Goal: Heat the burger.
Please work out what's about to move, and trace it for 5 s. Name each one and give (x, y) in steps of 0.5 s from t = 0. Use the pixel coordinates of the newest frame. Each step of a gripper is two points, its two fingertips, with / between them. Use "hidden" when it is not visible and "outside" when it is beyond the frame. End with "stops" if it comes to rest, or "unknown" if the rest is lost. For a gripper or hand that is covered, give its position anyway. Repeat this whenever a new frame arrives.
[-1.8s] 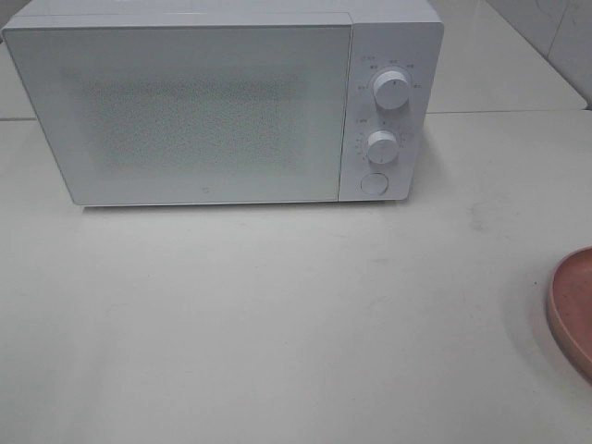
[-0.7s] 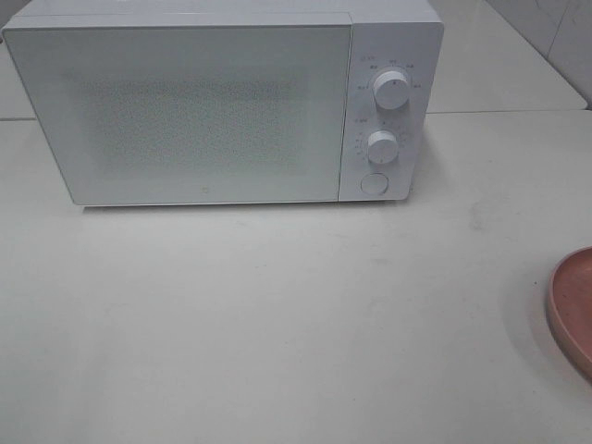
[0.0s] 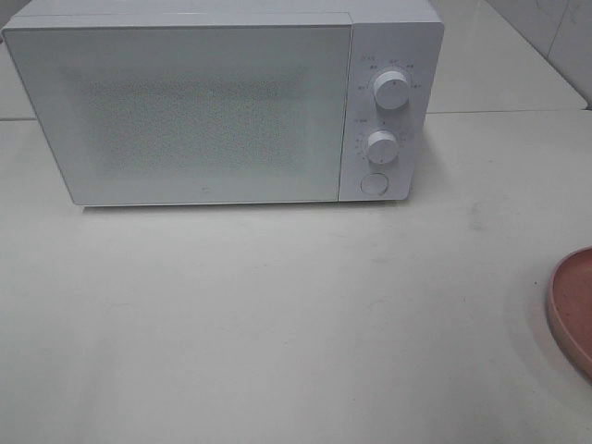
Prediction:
black robot gripper: outside outside outside outside (549, 148)/(557, 148) (511, 172)/(519, 172) (464, 210)/(471, 210) (449, 227)/(456, 227) (450, 227)/(457, 230) (452, 226)/(455, 231) (443, 231)/(445, 238)

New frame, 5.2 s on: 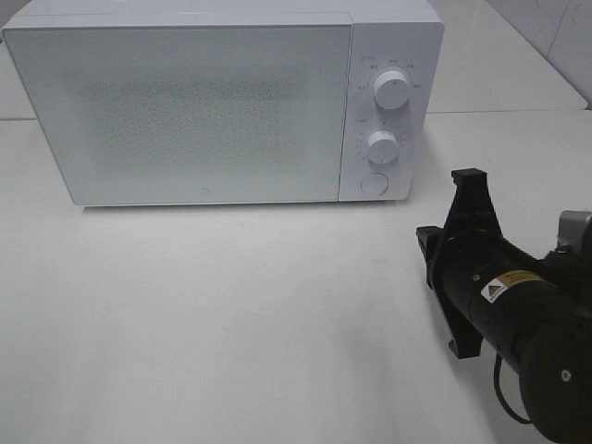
white microwave door: (191, 114) (191, 114) (191, 114) (191, 114) (191, 114) (191, 114) (191, 114) (191, 114) (158, 154) (118, 201) (113, 203)
black robot gripper: (438, 235)/(439, 241) (414, 217)/(416, 224) (399, 204)/(400, 210) (383, 190)/(384, 196) (380, 186)/(381, 192) (380, 185)/(381, 190) (379, 183)/(380, 189) (374, 181)/(375, 186) stops

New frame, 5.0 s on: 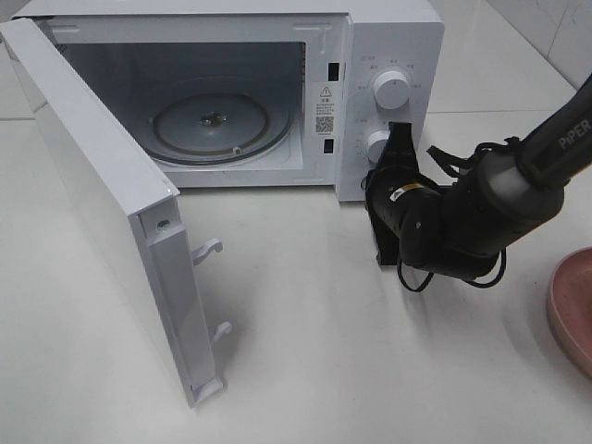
black robot gripper: (376, 179)/(376, 184) (374, 180)/(375, 186) (377, 191)/(380, 195) (387, 214)/(392, 216) (453, 278)/(461, 276) (503, 296)/(525, 286) (534, 298)/(573, 278) (556, 288)/(590, 267) (532, 302)/(587, 282) (537, 308)/(586, 290) (543, 315)/(577, 300)

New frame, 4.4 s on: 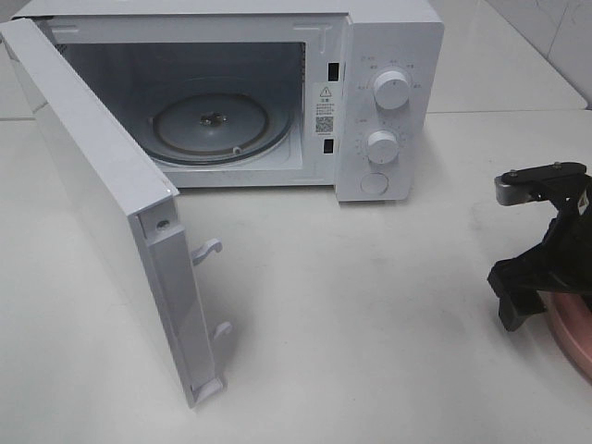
pink plate: (590, 319) (590, 318) (590, 318) (590, 313) hidden hidden hidden (590, 252) (574, 258) (525, 255) (466, 241)
burger: hidden hidden hidden hidden hidden hidden hidden hidden (572, 212) (516, 208) (445, 197)
black robot gripper: (536, 307)/(588, 289) (542, 313)/(579, 298) (549, 319)/(570, 307) (562, 324)/(573, 314) (578, 315)/(586, 306) (578, 299)/(586, 291) (567, 290)/(573, 282) (559, 291)/(563, 282) (549, 299)/(552, 288) (526, 293)/(529, 281) (496, 276)/(498, 264)

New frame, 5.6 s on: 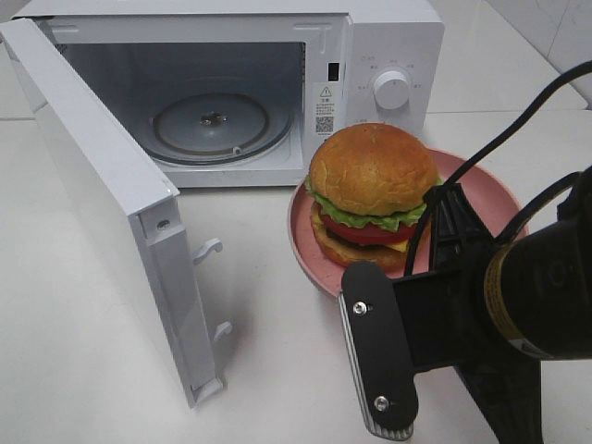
pink plate: (408, 231) (372, 227) (358, 226) (348, 215) (330, 204) (284, 189) (250, 169) (227, 153) (216, 140) (211, 131) (206, 117)
burger: (372, 196) (336, 195) (327, 202) (320, 190) (306, 179) (261, 165) (229, 146) (204, 133) (190, 121) (188, 108) (185, 94)
black robot gripper: (456, 264)/(456, 252) (435, 247)/(435, 235) (435, 235)/(433, 223) (428, 222)/(426, 210) (411, 208)/(409, 196) (357, 190)/(355, 179) (315, 166)/(313, 155) (284, 150)/(282, 140) (264, 140)/(262, 130) (253, 131)/(251, 121) (241, 118)/(240, 108)

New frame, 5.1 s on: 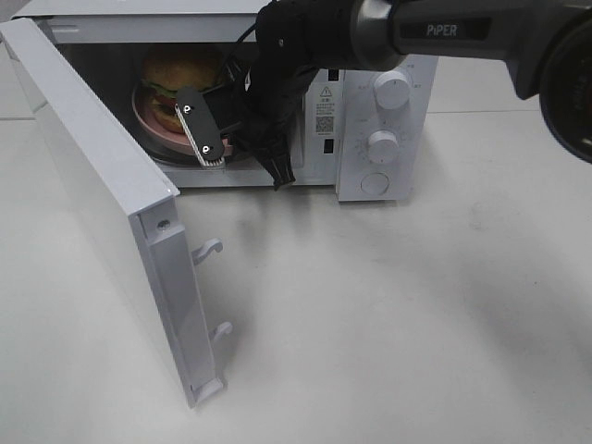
pink plate: (205, 114) (209, 115) (215, 115) stops
burger: (184, 92) (188, 92) (194, 92) stops
black robot gripper: (239, 115)/(238, 105) (236, 117)/(235, 108) (236, 124)/(236, 101) (241, 136)/(242, 92) (253, 152)/(256, 85) (274, 160)/(278, 83) (309, 171)/(316, 85) (373, 193)/(384, 104) (457, 219)/(483, 138) (552, 256)/(574, 181) outside

